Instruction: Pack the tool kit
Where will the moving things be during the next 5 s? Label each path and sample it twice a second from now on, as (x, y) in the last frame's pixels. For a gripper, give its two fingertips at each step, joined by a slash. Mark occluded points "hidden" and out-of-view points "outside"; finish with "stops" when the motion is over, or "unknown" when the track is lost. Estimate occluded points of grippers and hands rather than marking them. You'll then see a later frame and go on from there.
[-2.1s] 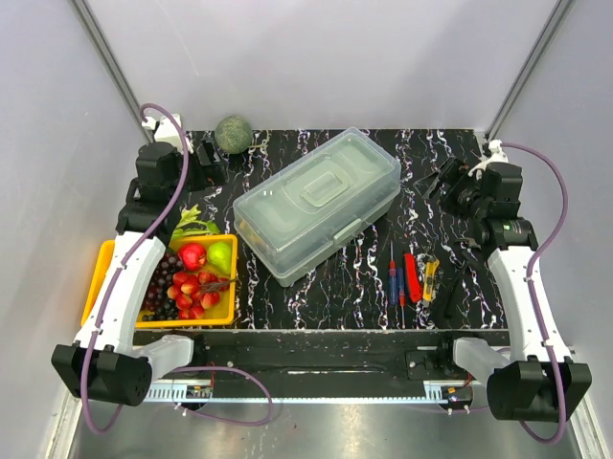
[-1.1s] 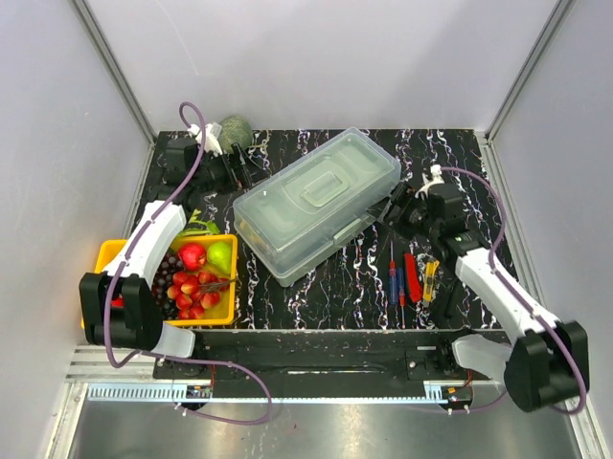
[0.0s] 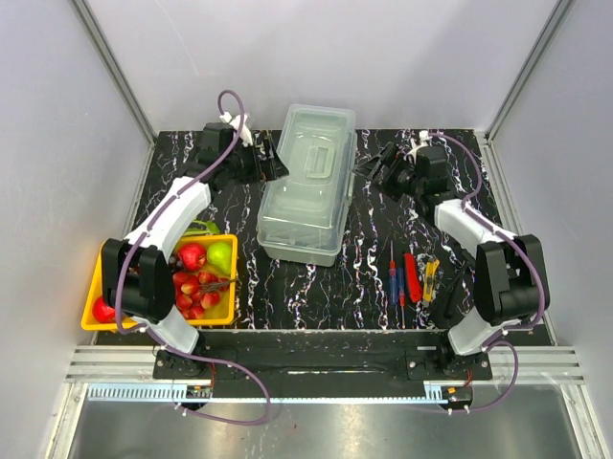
green toolbox with clear lid: (307, 186) (307, 186) (307, 186) (302, 185) (296, 185) stops
left gripper: (288, 173)/(271, 143) (253, 155)/(237, 123) (254, 168)/(246, 134) (274, 173)/(257, 141) (283, 173)/(262, 142) (283, 172)/(261, 140) (283, 170)/(261, 140) (284, 170)/(262, 139) (285, 168)/(263, 136) stops
right gripper: (352, 171)/(373, 183) (358, 172)/(373, 188) (357, 175)/(363, 198) (346, 179)/(349, 201) (337, 180)/(341, 199) (336, 182)/(340, 198) stops

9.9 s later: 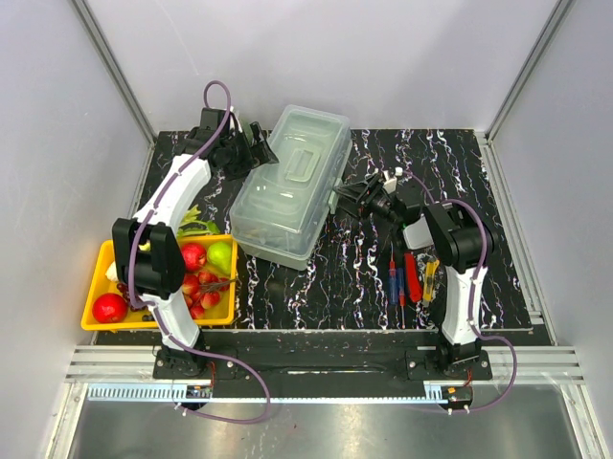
green toolbox with clear lid: (291, 187) (290, 188) (291, 189) (291, 189) (291, 189) (291, 189) (291, 189) (291, 189) (291, 189) (297, 190) (310, 191)
left gripper: (278, 162)/(258, 125) (275, 164)/(256, 128) (277, 167)/(259, 130) (274, 168)/(258, 130) (272, 168)/(257, 130) (272, 168)/(259, 128) (287, 161)/(277, 121) (308, 168)/(305, 127) (324, 167)/(319, 126) (324, 161)/(315, 157) (328, 152)/(320, 160)
right gripper: (333, 187)/(338, 203) (333, 187)/(337, 203) (334, 183)/(342, 207) (345, 188)/(350, 209) (347, 187)/(361, 206) (350, 191)/(369, 207) (343, 203)/(360, 215) (345, 204)/(361, 215) (350, 196)/(369, 210) (354, 197)/(371, 210) (352, 173)/(372, 189)

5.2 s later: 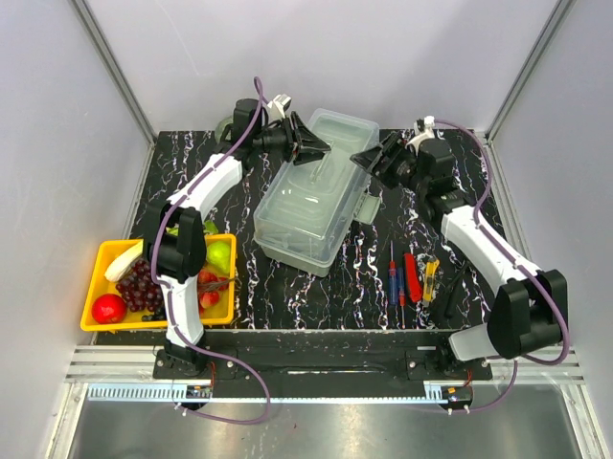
left gripper: (330, 148)/(324, 156) (330, 153)/(323, 160) (328, 158)/(321, 165) (334, 166)/(323, 143) (342, 174)/(330, 130) (343, 172)/(332, 157) (342, 167)/(332, 175) (342, 165)/(333, 174) (343, 166)/(333, 175) (339, 168)/(327, 157) (332, 172)/(321, 130)
right gripper: (351, 158)/(373, 174) (338, 156)/(360, 172) (332, 158)/(353, 173) (341, 160)/(360, 174) (347, 164)/(365, 178) (348, 167)/(365, 180) (348, 164)/(365, 178) (344, 156)/(362, 170) (338, 154)/(356, 168) (334, 156)/(352, 170) (333, 158)/(351, 170)

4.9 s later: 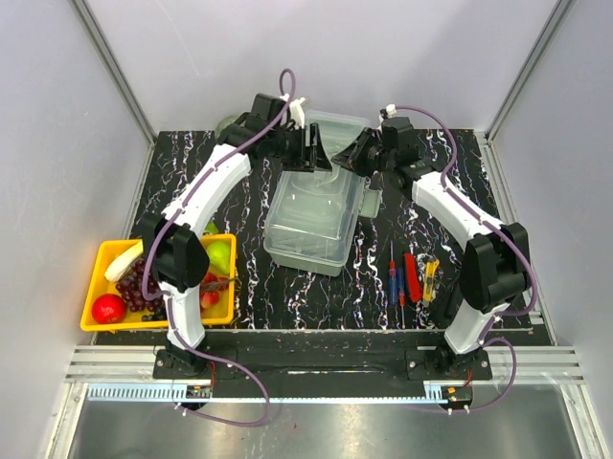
green toolbox with clear lid: (318, 193) (318, 193) (318, 193) (318, 193) (318, 193) (317, 192) (316, 189) (312, 186) (309, 184) (308, 180) (313, 174)
left gripper: (331, 170)/(317, 127) (335, 183)/(338, 142) (337, 188)/(348, 153) (339, 192)/(356, 162) (337, 191)/(354, 167) (330, 183)/(341, 164) (318, 171)/(323, 158) (299, 161)/(299, 152) (282, 156)/(280, 149) (261, 152)/(258, 147) (247, 154)/(244, 149)
right gripper: (331, 159)/(351, 170) (339, 153)/(351, 167) (341, 152)/(351, 168) (341, 152)/(351, 168) (348, 149)/(360, 169) (362, 162)/(376, 182) (377, 188)/(393, 202) (363, 217)/(379, 226) (360, 221)/(371, 227) (366, 218)/(372, 223) (381, 214)/(387, 218)

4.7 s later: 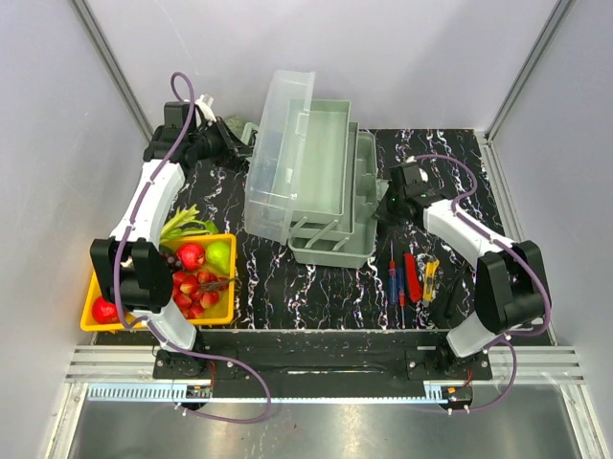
left gripper: (251, 153)/(248, 147) (245, 155)/(243, 149) (239, 158)/(237, 153) (233, 174)/(231, 167) (230, 189)/(229, 181) (230, 191)/(230, 183) (219, 167)/(214, 150) (217, 139)/(198, 109) (225, 124)/(191, 89) (237, 121)/(195, 84) (239, 121)/(196, 85)
right gripper: (374, 215)/(380, 220) (384, 213)/(390, 217) (393, 211)/(398, 215) (394, 210)/(400, 214) (395, 209)/(400, 213) (395, 209)/(400, 213) (402, 198)/(409, 205) (415, 196)/(425, 206) (415, 238)/(430, 252) (408, 268)/(424, 284) (404, 256)/(420, 271)

